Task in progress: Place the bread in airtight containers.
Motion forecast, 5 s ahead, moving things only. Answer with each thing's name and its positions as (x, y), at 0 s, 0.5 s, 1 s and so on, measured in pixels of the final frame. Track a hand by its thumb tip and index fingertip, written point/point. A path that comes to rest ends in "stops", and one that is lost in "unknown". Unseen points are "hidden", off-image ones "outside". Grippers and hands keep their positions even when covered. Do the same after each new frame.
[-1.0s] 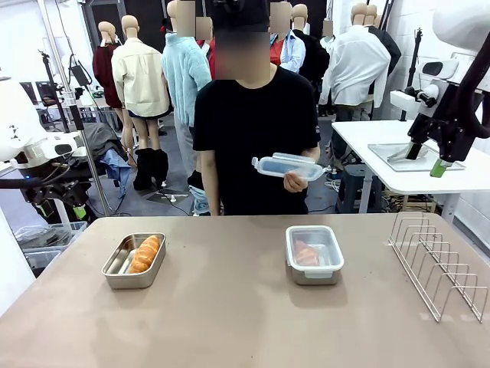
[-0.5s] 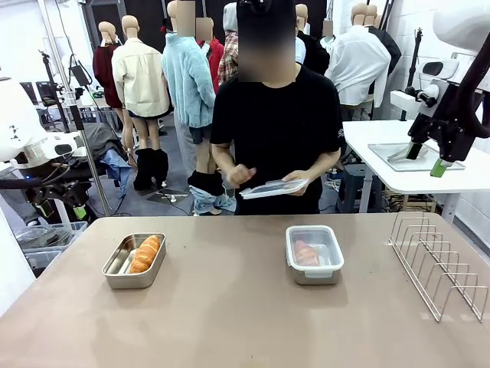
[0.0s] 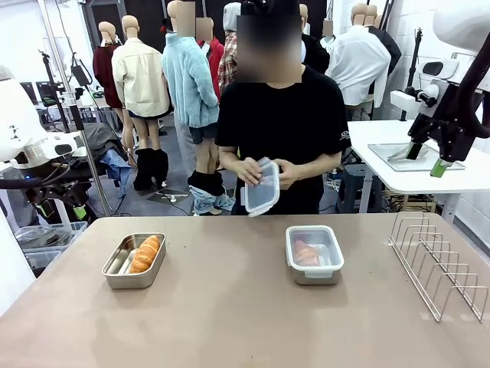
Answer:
clear plastic lid with white rim: (261, 187) (207, 211) (153, 236) (139, 244) (135, 249) (133, 252) stops
human hand on the left: (260, 168)/(260, 177) (198, 198)/(191, 207) (136, 227)/(121, 236) (120, 241)/(105, 253) (114, 252)/(102, 266) (109, 258)/(100, 273) (114, 258)/(99, 275) (112, 259)/(98, 276) (127, 267)/(119, 282) (132, 269)/(126, 283) (164, 227)/(158, 238)
human hand on the right: (274, 161)/(273, 176) (225, 196)/(229, 209) (175, 231)/(184, 243) (157, 241)/(163, 253) (146, 245)/(148, 258) (134, 254)/(133, 266) (134, 257)/(131, 267) (136, 252)/(130, 261) (144, 235)/(137, 242) (148, 231)/(141, 236) (210, 208)/(206, 214)

